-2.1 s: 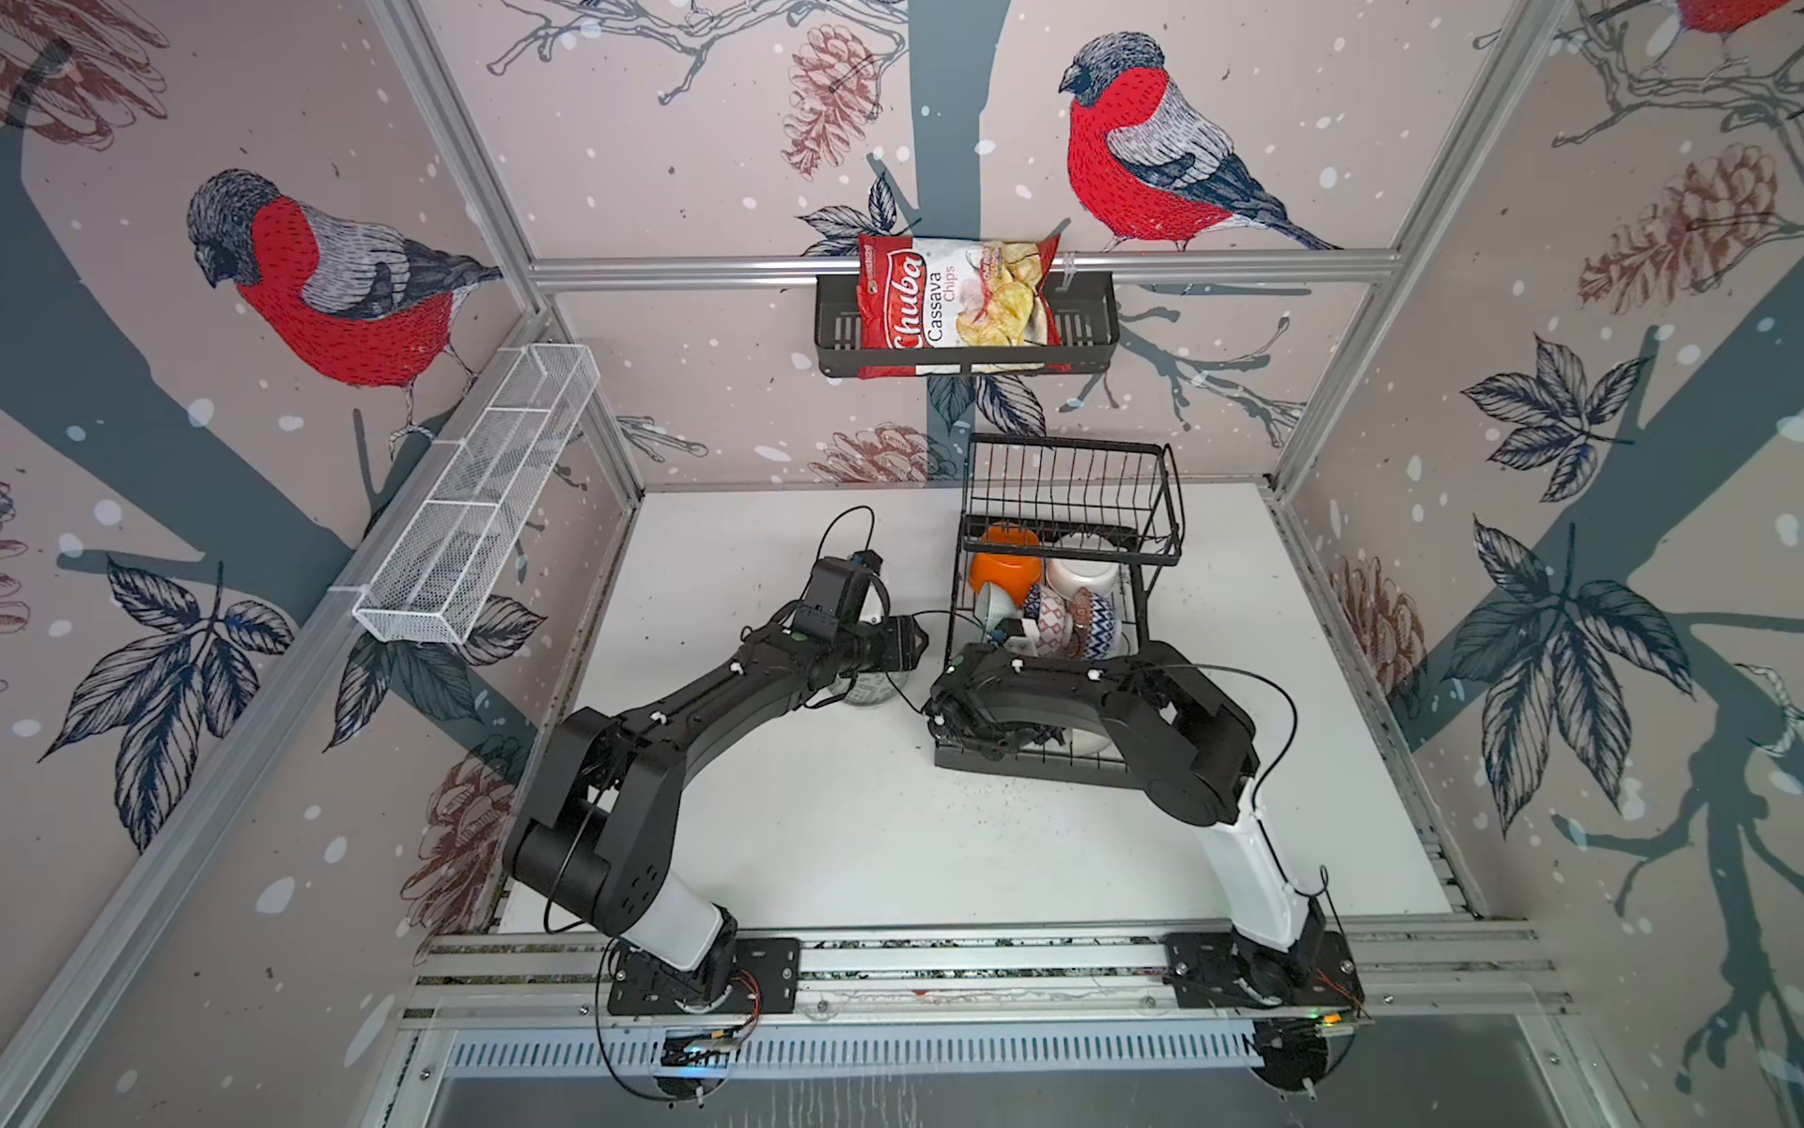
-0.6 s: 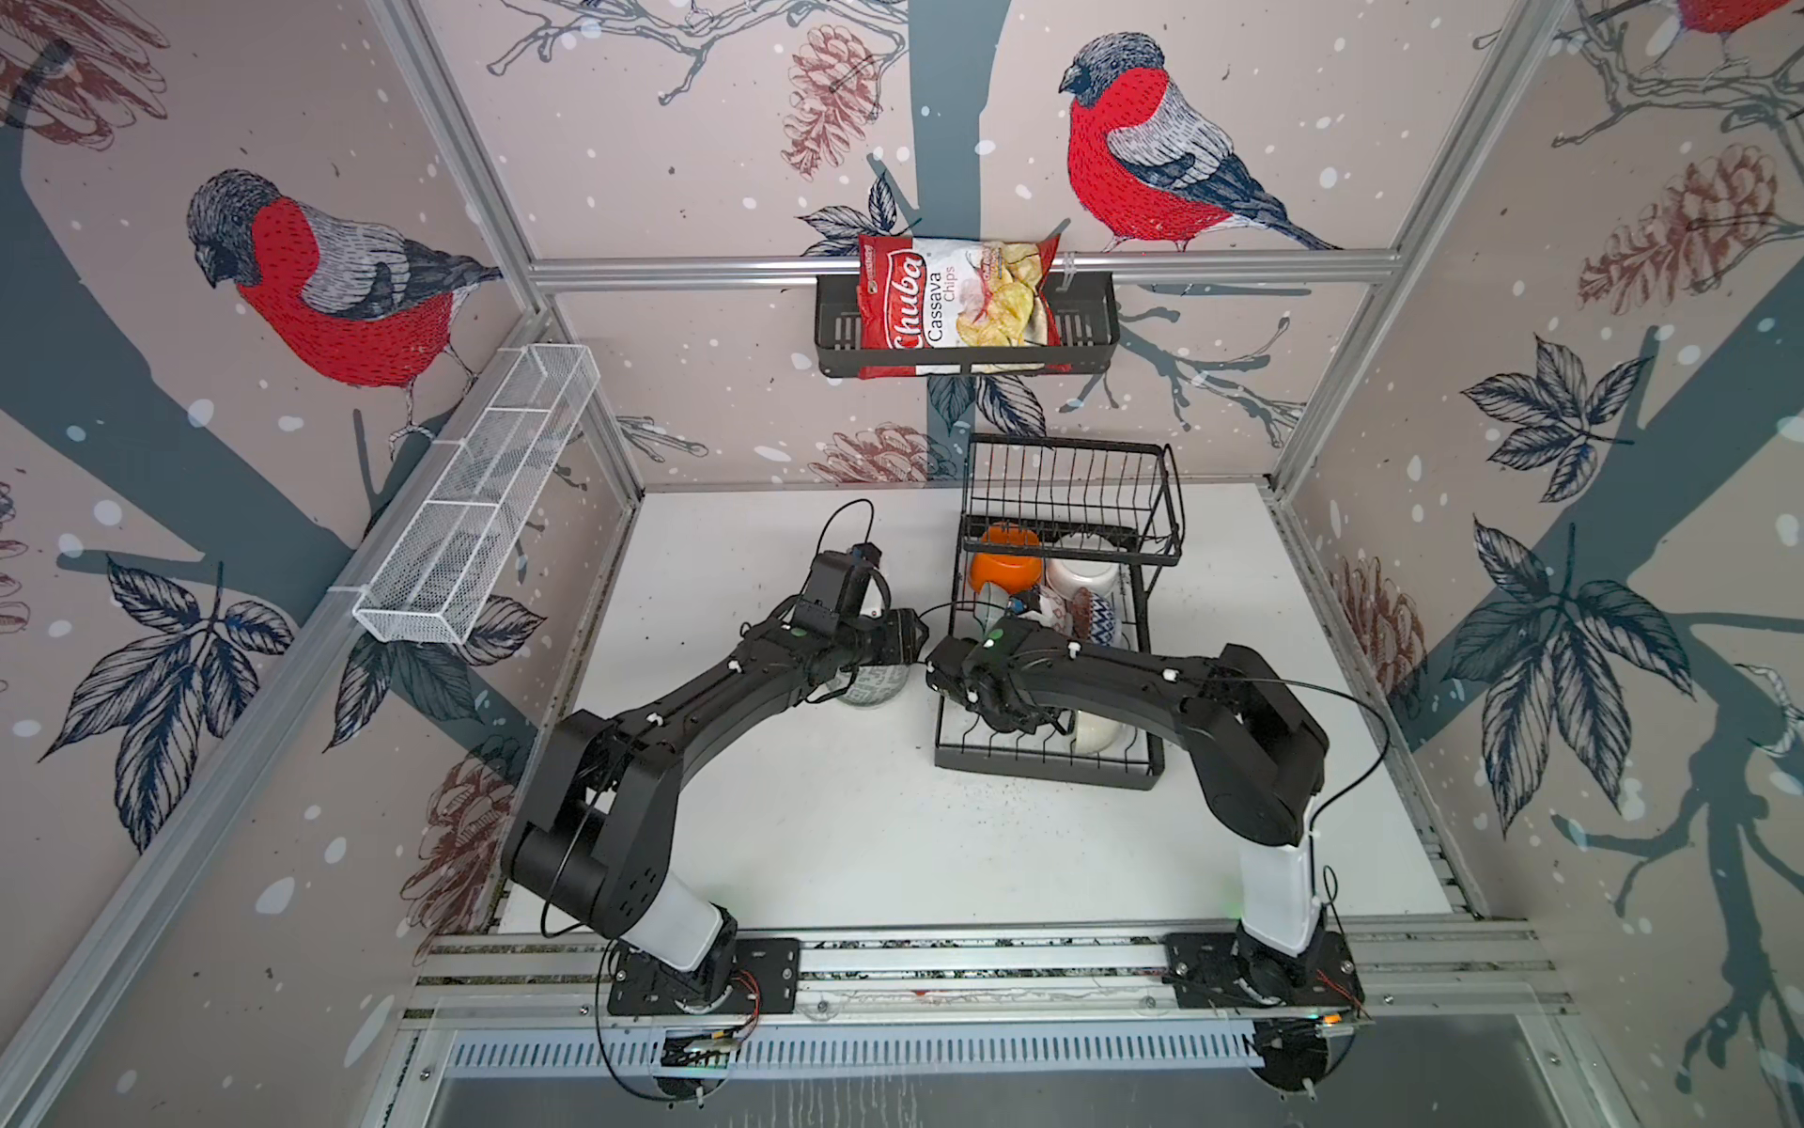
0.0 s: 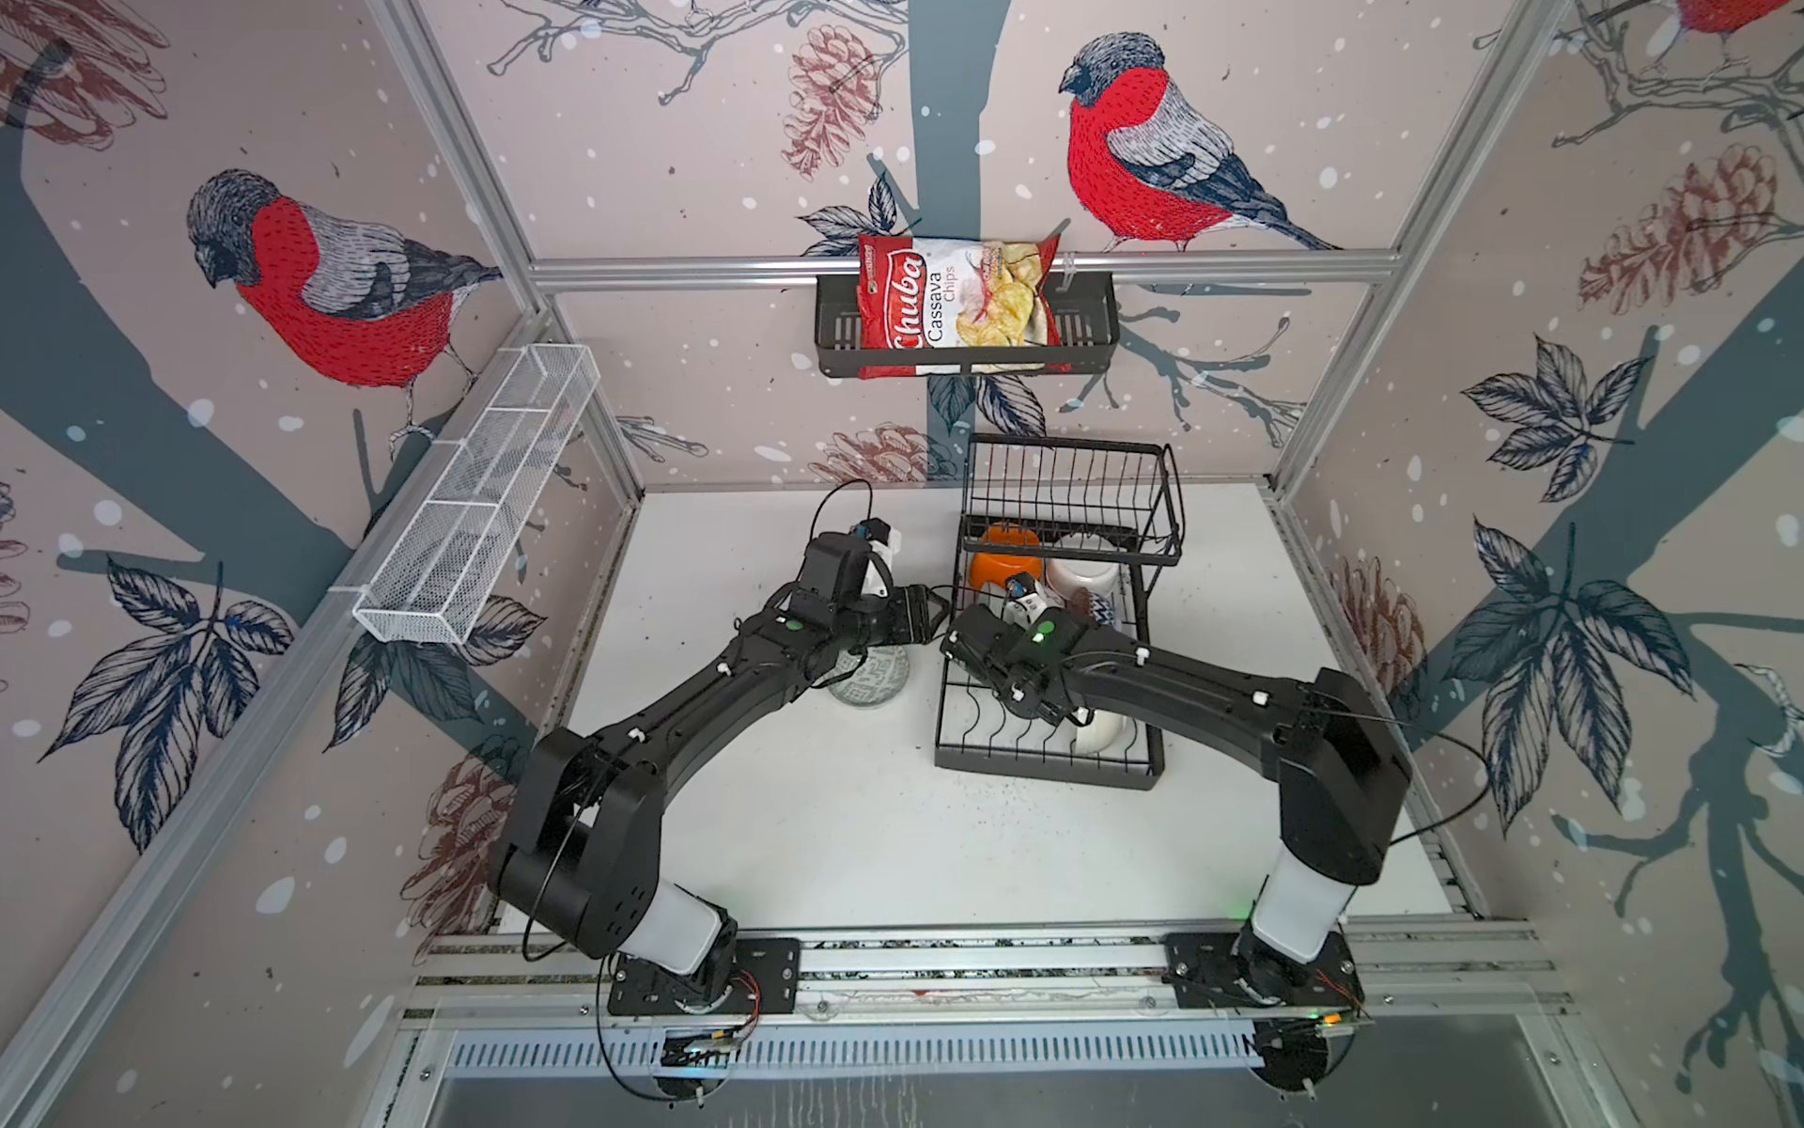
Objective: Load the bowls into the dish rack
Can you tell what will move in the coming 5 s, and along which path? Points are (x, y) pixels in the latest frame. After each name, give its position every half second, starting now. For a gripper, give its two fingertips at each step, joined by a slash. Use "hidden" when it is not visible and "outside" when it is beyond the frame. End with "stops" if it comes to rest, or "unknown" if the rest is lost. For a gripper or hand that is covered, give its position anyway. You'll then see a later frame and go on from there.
robot's left gripper: (908, 614)/(943, 611) (879, 614)/(916, 605) (871, 623)/(906, 613) (874, 610)/(907, 603) (873, 610)/(905, 603) (845, 583)/(876, 575) (817, 571)/(845, 560) (785, 629)/(818, 610) (796, 667)/(829, 652) (812, 678)/(838, 668) (824, 682)/(831, 679)
robot's right gripper: (1035, 666)/(1092, 649) (1000, 669)/(1054, 648) (989, 664)/(1041, 643) (980, 628)/(1036, 610) (950, 613)/(1005, 595) (950, 611)/(1005, 592) (959, 603)/(1015, 587) (944, 618)/(1000, 600) (932, 626)/(986, 605) stops

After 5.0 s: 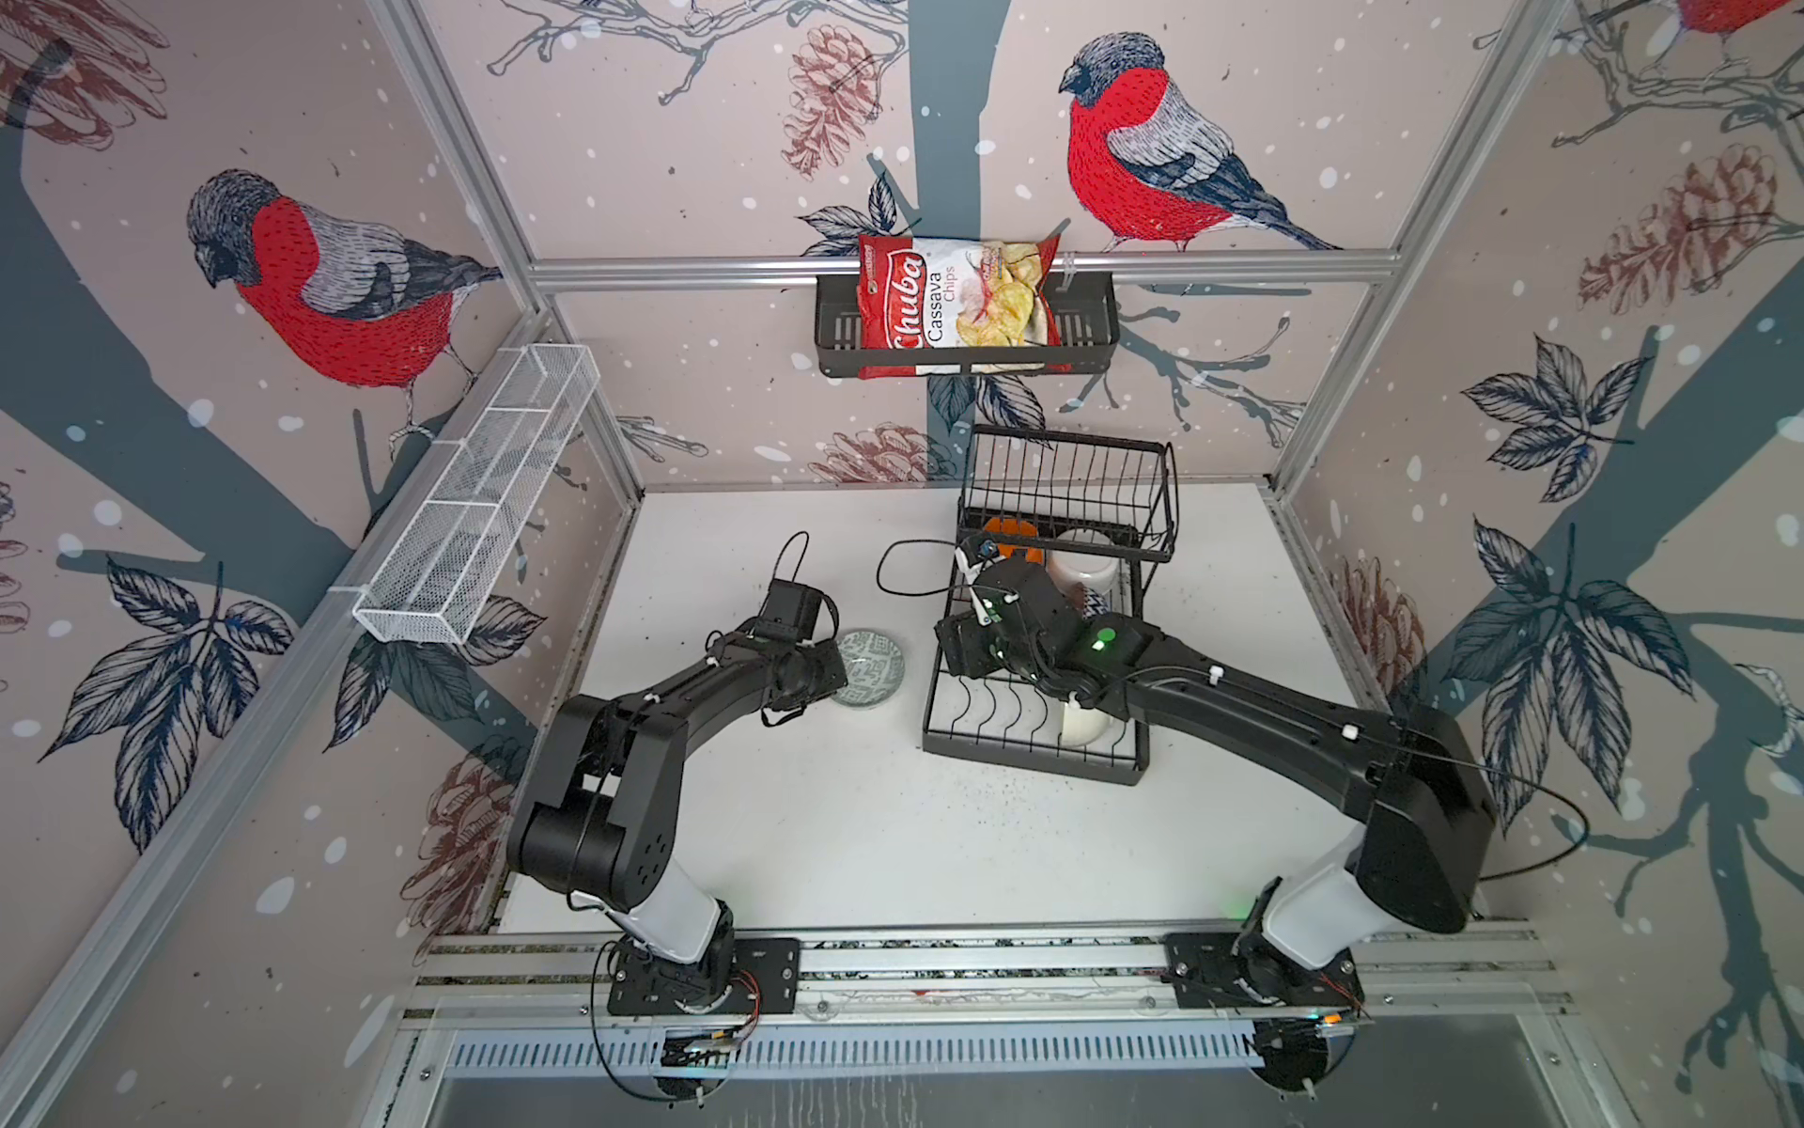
green patterned bowl: (862, 666) (862, 663) (882, 648) (901, 645) (918, 650) (935, 652) (975, 646) (1001, 645) (1019, 657) (1036, 669) (1050, 684)
black wire dish rack: (1049, 609) (1049, 609) (1049, 609) (1049, 609) (1049, 609) (1049, 609) (1049, 609) (1052, 609) (1069, 609) (1087, 609) (1095, 609)
robot's left gripper: (824, 682)/(831, 679) (827, 676)/(831, 674) (852, 650)/(855, 649) (858, 647)/(862, 647) (874, 652)/(878, 651) (850, 643)/(902, 636) (845, 652)/(896, 642) (871, 693)/(920, 686) (895, 703)/(944, 701) (925, 706)/(973, 708) (942, 702)/(990, 707)
robot's right gripper: (937, 631)/(990, 611) (933, 635)/(985, 616) (918, 636)/(960, 621) (925, 640)/(948, 633) (943, 638)/(946, 638) (965, 638)/(970, 637) (1021, 634)/(1026, 633) (1045, 634)/(1050, 633) (1050, 636)/(1056, 635) (1079, 653)/(1085, 652) (1116, 677)/(1121, 676)

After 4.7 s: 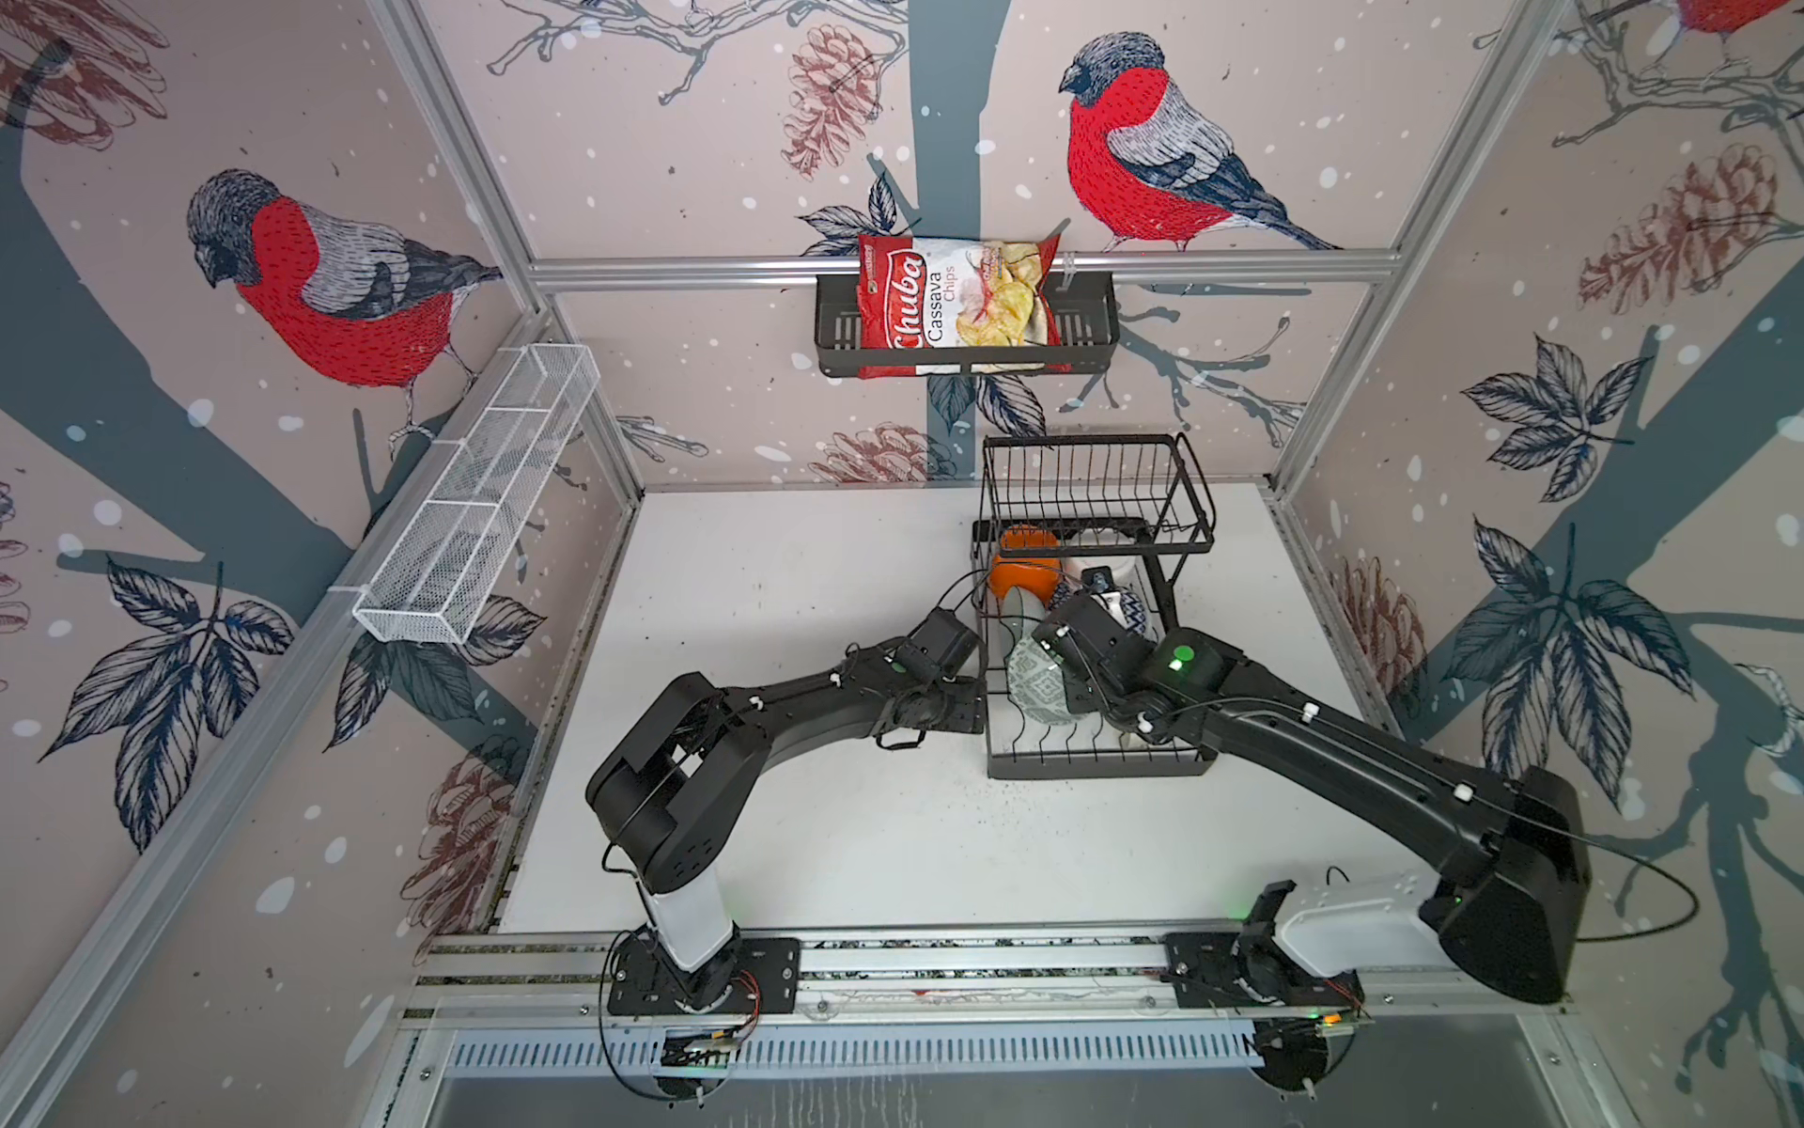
green patterned bowl: (1043, 674) (1055, 690) (1061, 699) (1065, 705) hidden hidden hidden hidden hidden hidden hidden
robot's left gripper: (937, 707)/(985, 711) (933, 690)/(981, 693) (873, 662)/(922, 657) (831, 644)/(880, 633) (825, 641)/(874, 630) (819, 639)/(868, 628) (814, 640)/(862, 628) stops
robot's right gripper: (1096, 663)/(1101, 663) (1119, 683)/(1124, 682) (1116, 688)/(1121, 686) (1114, 676)/(1119, 675) (1117, 681)/(1121, 679) (1110, 681)/(1114, 678) (1108, 674)/(1112, 672) (1102, 670)/(1104, 668) (1086, 672)/(1088, 669) (1072, 683)/(1079, 676) (1064, 691)/(1078, 677)

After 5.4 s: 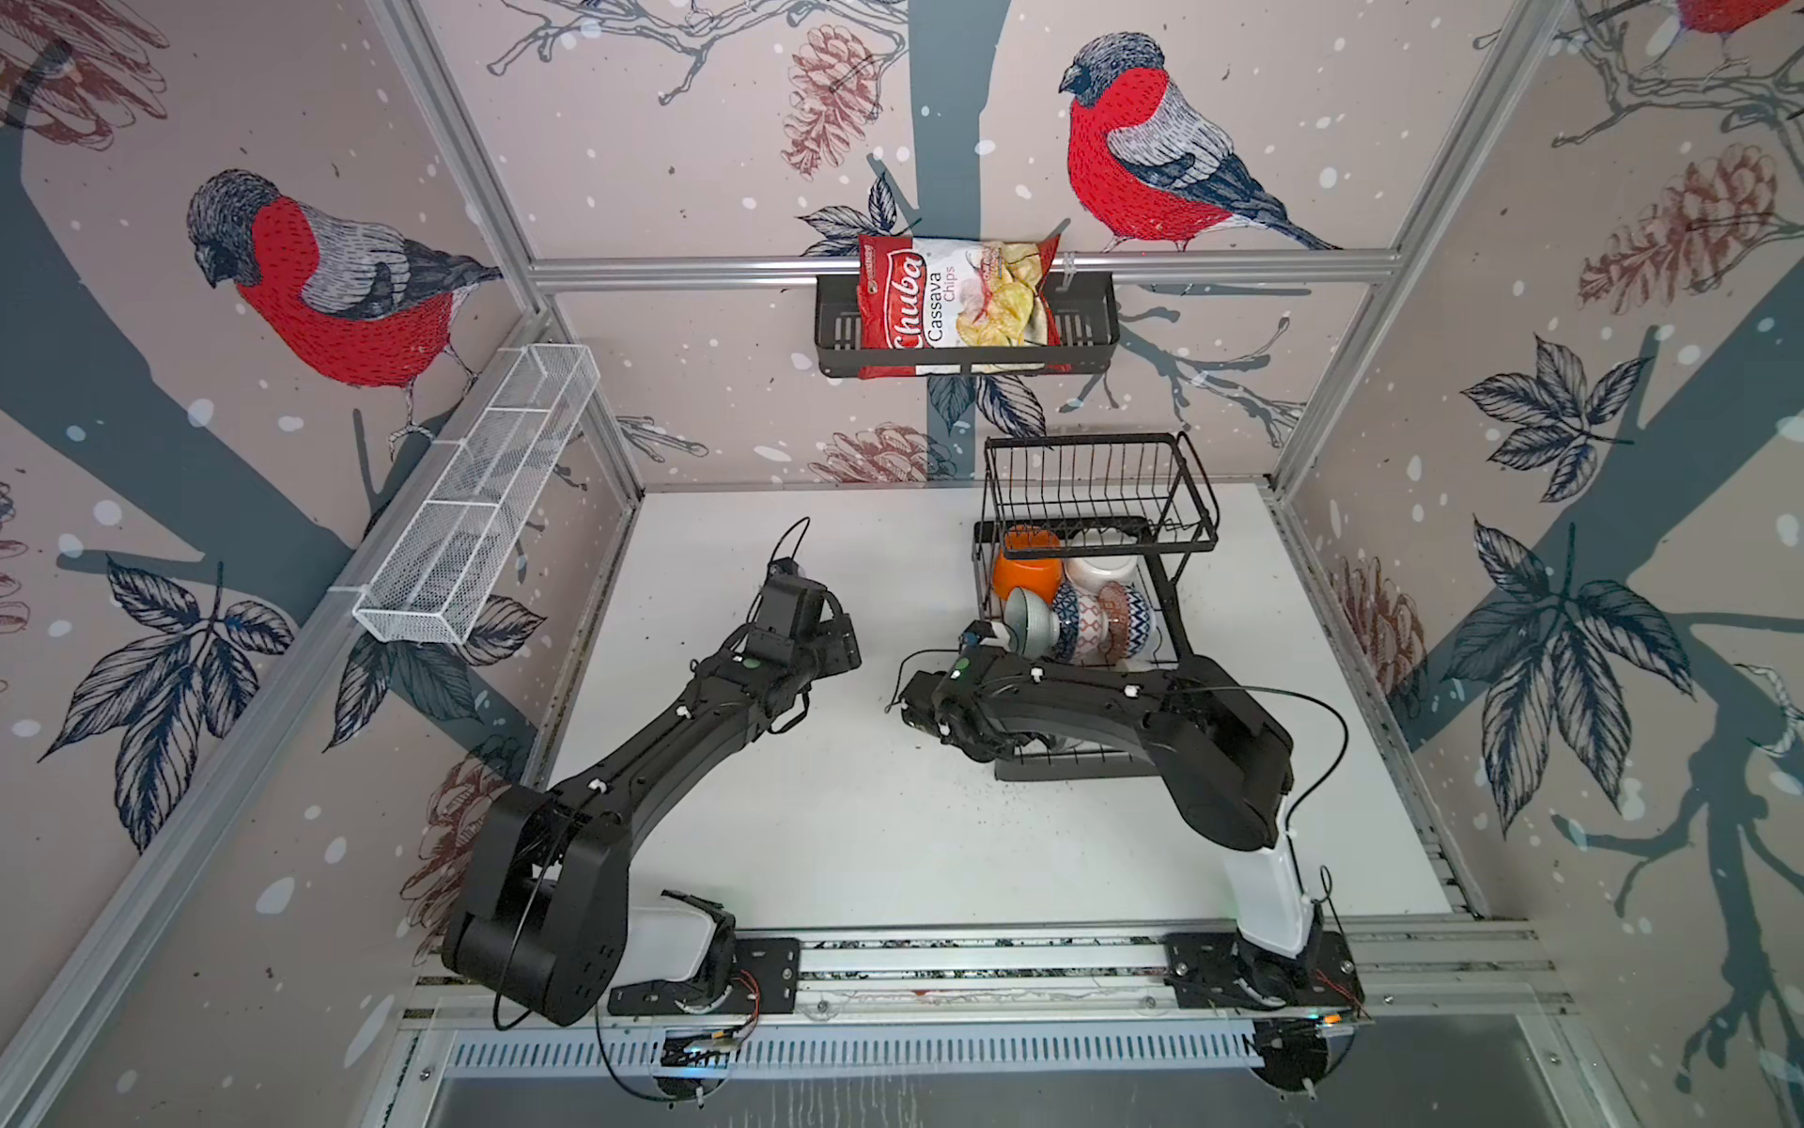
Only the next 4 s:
robot's left gripper: (801, 645)/(850, 633) (800, 645)/(849, 633) (792, 643)/(842, 629) (773, 635)/(826, 618) (738, 640)/(800, 620) (681, 651)/(749, 623) (644, 669)/(711, 636) (650, 659)/(716, 632) (681, 648)/(749, 634)
robot's right gripper: (1052, 690)/(1073, 672) (1042, 686)/(1070, 666) (1057, 641)/(1101, 632) (1133, 628)/(1197, 637) (1219, 614)/(1293, 651) (1271, 620)/(1339, 662) (1255, 636)/(1321, 676) (1236, 629)/(1304, 662) (1217, 624)/(1286, 649)

